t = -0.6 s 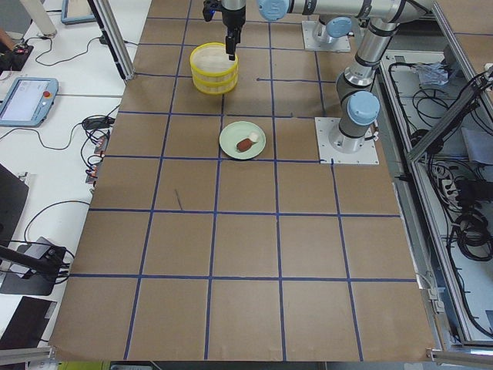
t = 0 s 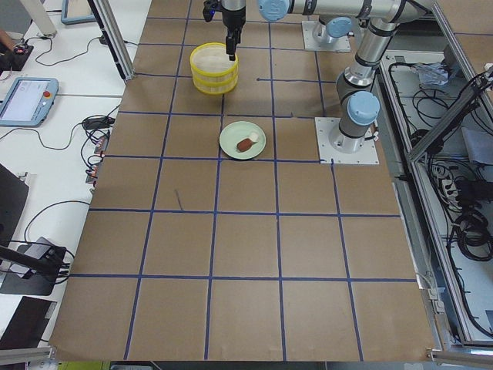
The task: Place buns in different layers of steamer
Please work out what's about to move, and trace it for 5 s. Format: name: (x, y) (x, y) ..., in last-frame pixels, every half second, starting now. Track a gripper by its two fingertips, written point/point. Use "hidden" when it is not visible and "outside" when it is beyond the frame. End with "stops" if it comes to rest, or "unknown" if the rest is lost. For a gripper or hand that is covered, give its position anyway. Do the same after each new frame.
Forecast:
white bun: (254, 136) (254, 136) (254, 136) (254, 136) (254, 136) (252, 134) (246, 127) (233, 100) (219, 72) (213, 70) (211, 79)
yellow steamer layer: (213, 62) (213, 62) (213, 62) (214, 61) (215, 59) (216, 45) (218, 15) (221, 9) (223, 3) stops
robot's left gripper: (233, 61)/(238, 46) (235, 74)/(239, 58) (240, 115)/(243, 100) (249, 137)/(251, 122) (252, 139)/(253, 125) (257, 140)/(257, 126) (252, 129)/(252, 127) (229, 88)/(229, 88) (218, 64)/(218, 63) (215, 68)/(215, 65) (212, 79)/(216, 66)
robot's right gripper: outside outside (214, 32)/(215, 21) (214, 52)/(214, 41) (215, 50)/(215, 48) (218, 35)/(218, 34) (216, 4)/(216, 3) outside outside outside outside

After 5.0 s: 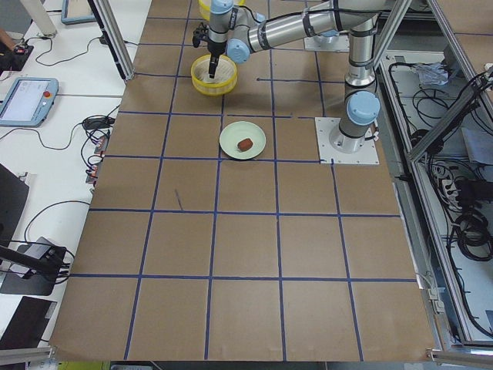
brown bun: (244, 145) (244, 145) (244, 145) (244, 145) (240, 143) (226, 107) (214, 75) (211, 58) (208, 52) (205, 70) (205, 70)
yellow steamer layer: (221, 4) (217, 24) (213, 44) (210, 61) (212, 62) stops
robot's left gripper: (212, 79)/(216, 66) (229, 116)/(235, 102) (248, 144)/(250, 127) (246, 153)/(248, 137) (243, 148)/(244, 145) (225, 118)/(226, 116) (215, 77)/(216, 74) (214, 51)/(214, 49) (211, 52)/(211, 47) (206, 61)/(209, 45) (209, 74)/(215, 60)
robot's right gripper: outside (215, 14)/(216, 13) (213, 43)/(214, 42) (215, 48)/(216, 47) (217, 49)/(217, 48) (218, 50)/(219, 49) (218, 49)/(220, 44) (220, 14)/(221, 3) outside outside outside

